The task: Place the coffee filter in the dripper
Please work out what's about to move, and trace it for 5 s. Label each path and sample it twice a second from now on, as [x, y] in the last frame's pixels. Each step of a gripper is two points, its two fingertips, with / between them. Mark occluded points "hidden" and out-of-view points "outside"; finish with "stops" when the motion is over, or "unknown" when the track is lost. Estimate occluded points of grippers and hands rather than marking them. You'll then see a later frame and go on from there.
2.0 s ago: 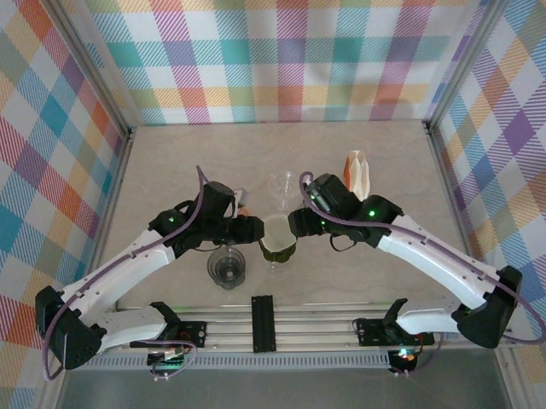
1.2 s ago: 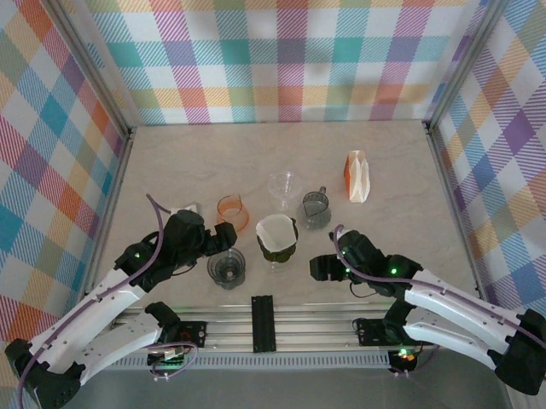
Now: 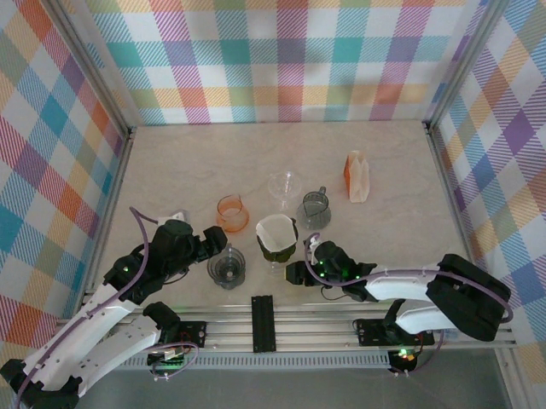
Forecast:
dark green dripper: [277, 239] [270, 230] [260, 219] [252, 203] [241, 186] [237, 181] stops
white paper coffee filter: [276, 233] [269, 223] [258, 211] [250, 196] [239, 178] [235, 172] stops
clear glass carafe: [277, 257] [270, 250] [262, 238] [254, 224] [244, 207] [241, 201] stops
orange glass carafe: [232, 214] [232, 214] [230, 214] [224, 211] [212, 209] [211, 209] [211, 209] [211, 209] [211, 209] hidden hidden
robot's left gripper: [193, 246]/[220, 234] [190, 247]/[215, 235] [186, 252]/[212, 240] [184, 255]/[207, 243] [183, 257]/[205, 245] [184, 258]/[207, 246] [196, 251]/[217, 243] [196, 230]/[215, 224] [198, 225]/[215, 218] [204, 222]/[213, 218] [199, 224]/[203, 222]
robot's right gripper: [285, 272]/[296, 271] [275, 259]/[286, 259] [267, 246]/[278, 246] [257, 230]/[267, 231] [246, 213]/[256, 214] [246, 213]/[257, 214] [257, 226]/[270, 227] [278, 239]/[292, 238] [289, 238]/[304, 237] [293, 238]/[308, 237] [293, 238]/[309, 237]

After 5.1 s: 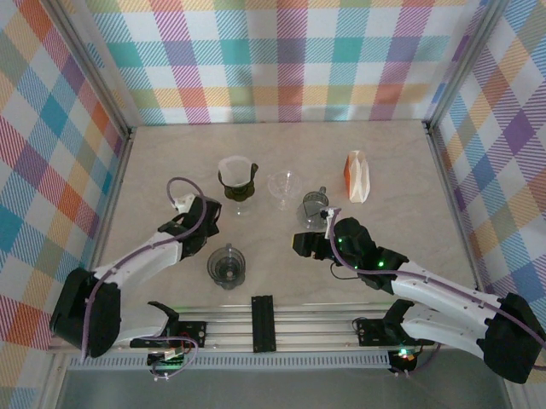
orange glass carafe: hidden [185, 215] [219, 221] [249, 235] [278, 249] stops
robot's left gripper: [197, 224]/[200, 222] [184, 231]/[188, 229] [211, 237]/[215, 236] [260, 252]/[264, 253] [272, 260]/[276, 262] [272, 261]/[276, 262] [267, 261]/[275, 263] [258, 247]/[277, 252] [220, 235]/[252, 235] [192, 264]/[208, 260] [205, 272]/[213, 269]
robot's right gripper: [293, 238]/[309, 237] [296, 236]/[312, 235] [305, 233]/[323, 232] [312, 234]/[330, 233] [315, 235]/[333, 235] [314, 236]/[333, 236] [313, 237]/[333, 237] [310, 240]/[330, 240] [299, 231]/[320, 231] stops

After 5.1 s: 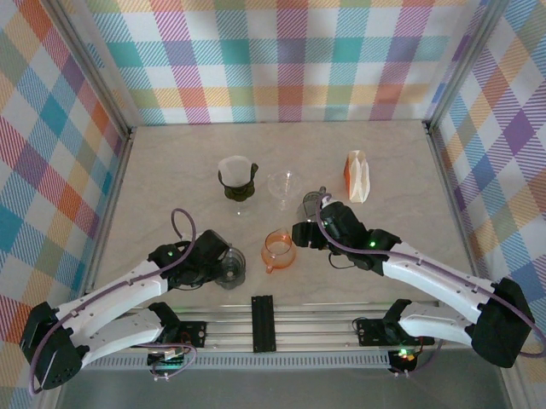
gray transparent dripper: [227, 267] [242, 250] [260, 239] [277, 237] stops
robot's left gripper: [208, 270]/[214, 269] [217, 257]/[217, 257] [250, 238]/[250, 238] [261, 232]/[261, 232] [249, 230]/[271, 228] [220, 224]/[251, 221] [207, 230]/[239, 227] stops
robot's right gripper: [295, 231]/[317, 231] [301, 232]/[323, 232] [313, 230]/[336, 231] [316, 233]/[339, 234] [315, 233]/[339, 234] [336, 177]/[353, 181] [351, 164]/[360, 167] [349, 166]/[358, 168] [350, 167]/[356, 168] [353, 167]/[354, 168] [355, 164]/[356, 164]

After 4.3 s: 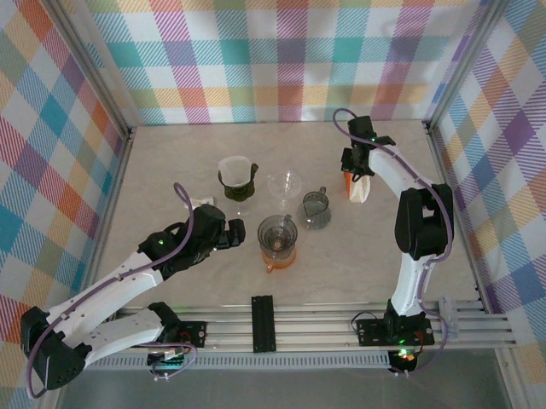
white paper coffee filter: [357, 176] [357, 176] [357, 176] [338, 190] [307, 211] [293, 227] [287, 230] [282, 232] [280, 233] stops
robot's left gripper: [205, 230]/[237, 226] [204, 231]/[236, 227] [204, 231]/[236, 227] [206, 230]/[238, 225] [201, 235]/[233, 230] [201, 235]/[233, 230] [205, 237]/[237, 233] [209, 237]/[240, 232] [212, 236]/[242, 232] [213, 236]/[243, 231] [216, 234]/[246, 228]
robot's right gripper: [352, 167]/[355, 168] [354, 167]/[354, 167] [357, 163]/[358, 164] [352, 168]/[353, 168] [316, 207]/[316, 207] [300, 221]/[300, 220] [281, 226]/[282, 226] [274, 230]/[274, 230] [272, 233]/[273, 232] [267, 236]/[275, 231] [271, 230]/[289, 218]

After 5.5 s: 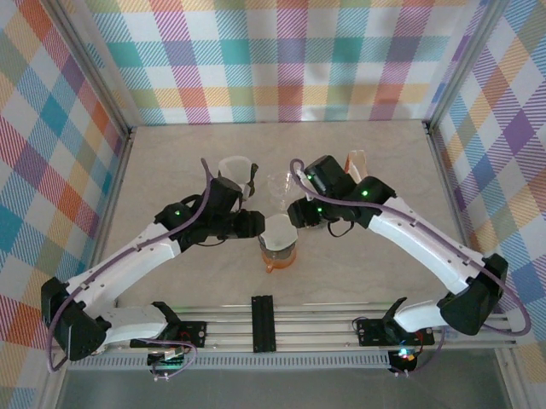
robot's right gripper: [292, 216]/[306, 210] [292, 224]/[298, 221] [284, 227]/[303, 220] [277, 238]/[298, 228] [278, 242]/[299, 231] [280, 242]/[300, 231] [280, 242]/[300, 231] [277, 236]/[299, 226] [287, 225]/[311, 216] [288, 222]/[313, 214] [294, 214]/[320, 206]

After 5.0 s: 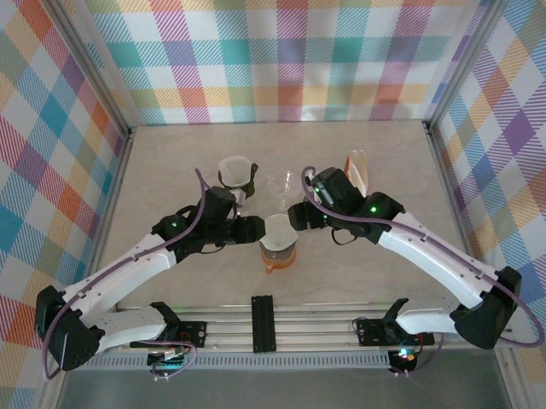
orange glass carafe: [278, 250] [278, 250] [278, 250] [278, 250] [278, 250] [278, 250] [266, 247] [251, 244] [236, 242] [226, 240] [226, 240]
gray transparent dripper: [277, 237] [277, 237] [277, 237] [277, 237] [277, 237] [277, 237] [265, 234] [249, 230] [233, 227] [222, 226] [222, 226]
white paper coffee filter: [277, 233] [277, 233] [277, 233] [277, 233] [277, 233] [277, 233] [264, 229] [248, 224] [232, 220] [220, 219] [220, 219]
robot's left gripper: [245, 230]/[262, 228] [244, 228]/[261, 226] [232, 227]/[253, 223] [214, 232]/[243, 226] [209, 233]/[239, 227] [206, 233]/[236, 227] [204, 233]/[234, 227] [197, 233]/[227, 226] [190, 233]/[221, 227] [190, 231]/[221, 224] [191, 229]/[222, 221]
robot's right gripper: [294, 214]/[321, 206] [310, 229]/[334, 223] [307, 261]/[323, 257] [301, 259]/[312, 259] [297, 258]/[306, 259] [296, 259]/[305, 260] [292, 258]/[300, 258] [275, 250]/[283, 251] [249, 239]/[256, 239] [247, 237]/[258, 237] [277, 216]/[294, 214]

